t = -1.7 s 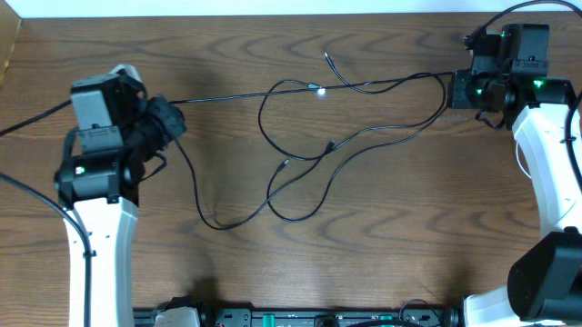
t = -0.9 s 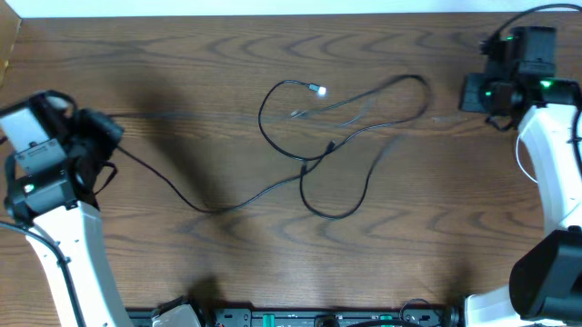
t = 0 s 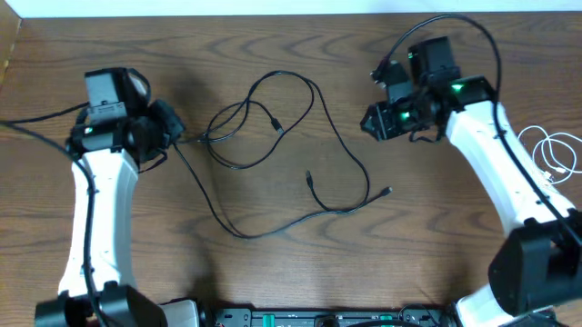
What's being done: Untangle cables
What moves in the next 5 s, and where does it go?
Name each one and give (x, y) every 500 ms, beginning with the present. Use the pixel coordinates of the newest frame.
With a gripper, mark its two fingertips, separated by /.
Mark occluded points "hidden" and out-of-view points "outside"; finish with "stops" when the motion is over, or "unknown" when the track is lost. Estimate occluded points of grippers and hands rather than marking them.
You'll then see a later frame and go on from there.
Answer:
long black cable: (277, 169) (284, 167) (285, 162) (278, 158) (276, 158) (276, 158) (276, 158) (276, 158) (277, 157) (288, 159) (306, 170)
short black USB cable: (257, 122) (257, 122) (257, 122) (257, 122) (257, 122) (257, 122) (257, 122) (257, 122) (259, 122) (272, 113) (295, 105)
robot's left gripper: (173, 127)/(175, 126) (171, 133)/(201, 115) (211, 148)/(245, 144) (231, 176)/(259, 159) (227, 172)/(248, 148) (223, 172)/(241, 151) (225, 179)/(242, 158) (232, 178)/(250, 158) (234, 172)/(243, 163) (242, 153)/(243, 152) (275, 96)/(276, 95)
robot's right gripper: (363, 126)/(378, 122) (354, 138)/(370, 133) (354, 138)/(371, 133) (354, 138)/(371, 133) (354, 138)/(371, 133) (354, 139)/(371, 134) (354, 139)/(371, 134) (354, 139)/(371, 134) (353, 140)/(372, 134) (355, 140)/(375, 134) (343, 140)/(366, 132)

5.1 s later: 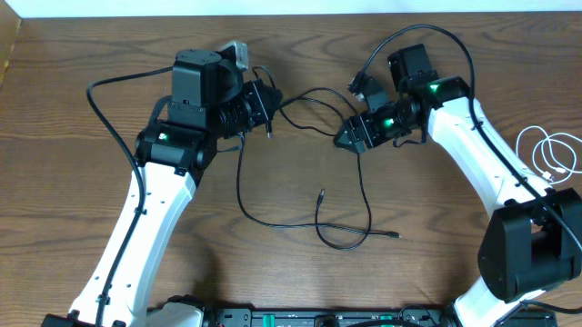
long black cable: (307, 173) (307, 173) (307, 173) (306, 173) (307, 173) (327, 176) (340, 178) stops
short black USB cable: (298, 107) (298, 107) (298, 107) (297, 106) (306, 88) (401, 92) (473, 72) (507, 83) (530, 118) (529, 126) (533, 128)
robot's left gripper: (278, 94)/(279, 94) (289, 89)/(290, 88) (275, 83)/(276, 83) (286, 77)/(286, 76) (264, 95)/(274, 83) (244, 122)/(259, 111) (259, 135)/(274, 126) (243, 150)/(260, 142) (241, 154)/(259, 147) stops
robot's right gripper: (335, 142)/(358, 132) (297, 130)/(313, 112) (312, 120)/(312, 120) (290, 128)/(309, 108) (324, 99)/(324, 99) outside outside outside outside (514, 79)/(541, 97) (472, 95)/(497, 103)

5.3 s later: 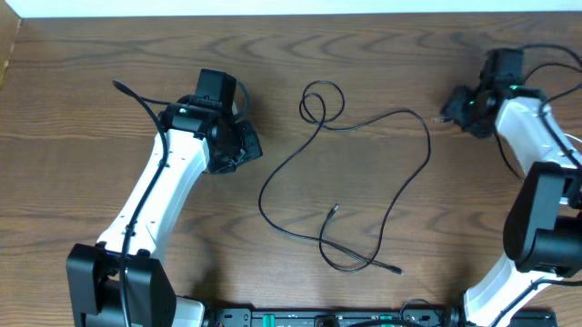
long black cable: (340, 178) (340, 178) (340, 178) (340, 178) (340, 178) (340, 178) (340, 178) (338, 178) (338, 173) (363, 140) (402, 93)
short black USB cable: (535, 129) (535, 129) (535, 129) (539, 130) (544, 130) stops
coiled white cable: (547, 155) (549, 153) (549, 153) (553, 158) (558, 163) (562, 167) stops
robot's left gripper: (240, 159)/(258, 151) (240, 160)/(258, 152) (240, 160)/(258, 152) (240, 160)/(258, 153) (240, 161)/(258, 153) (227, 166)/(245, 159) stops
robot's right gripper: (446, 109)/(466, 123) (446, 114)/(462, 129) (448, 117)/(455, 123) (523, 98)/(523, 98) (508, 94)/(531, 114) (391, 166)/(422, 171) (351, 232)/(385, 229) (338, 264)/(368, 255) (361, 255)/(361, 255) (403, 145)/(403, 145) outside

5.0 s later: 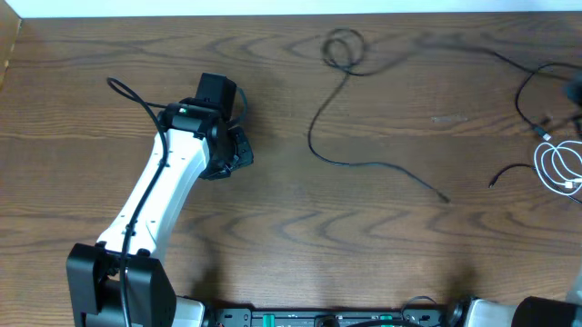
long black cable: (402, 93) (431, 114) (434, 119) (436, 124) (436, 124) (441, 127) (473, 151) (526, 193) (520, 202) stops
robot's left gripper: (225, 167)/(244, 160) (225, 167)/(244, 160) (225, 167)/(244, 160) (225, 169)/(243, 161) (225, 169)/(243, 162) (225, 169)/(243, 162) (225, 169)/(243, 162) (225, 169)/(243, 162) (226, 163)/(245, 155) (213, 164)/(247, 157) (195, 213)/(233, 207)
robot's right gripper: outside outside (423, 76)/(461, 83) (402, 31)/(448, 26) (385, 63)/(423, 60) (406, 84)/(406, 84) (487, 62)/(487, 62) outside (545, 67)/(580, 86) (466, 98)/(514, 105) (431, 147)/(480, 147)

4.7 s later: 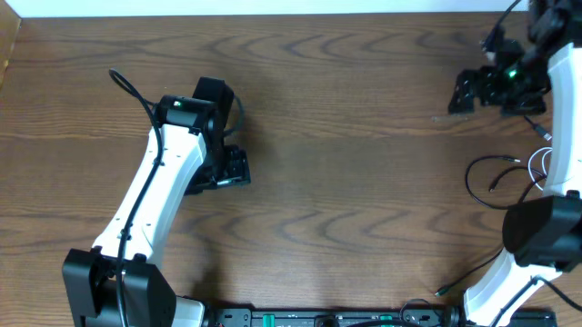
robot's left gripper: (202, 190)/(239, 183) (194, 216)/(232, 208) (167, 221)/(216, 215) stops
robot's right gripper: (450, 111)/(498, 115) (431, 167)/(481, 165) (438, 199)/(490, 197) (437, 204)/(490, 202) (440, 204)/(494, 202) (435, 173)/(490, 164) (437, 174)/(495, 165) (429, 184)/(482, 180) stops

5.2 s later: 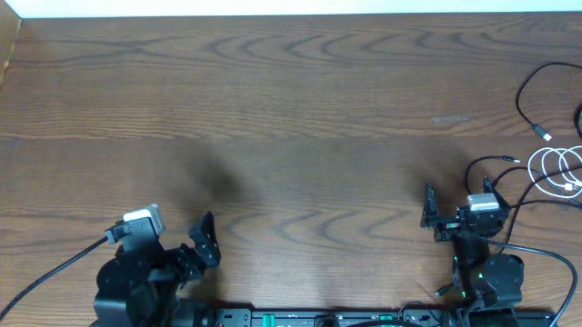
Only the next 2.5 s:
robot's left gripper: (161, 225)/(210, 216) (159, 212)/(202, 199) (156, 182)/(202, 175) (159, 186)/(208, 184) stops

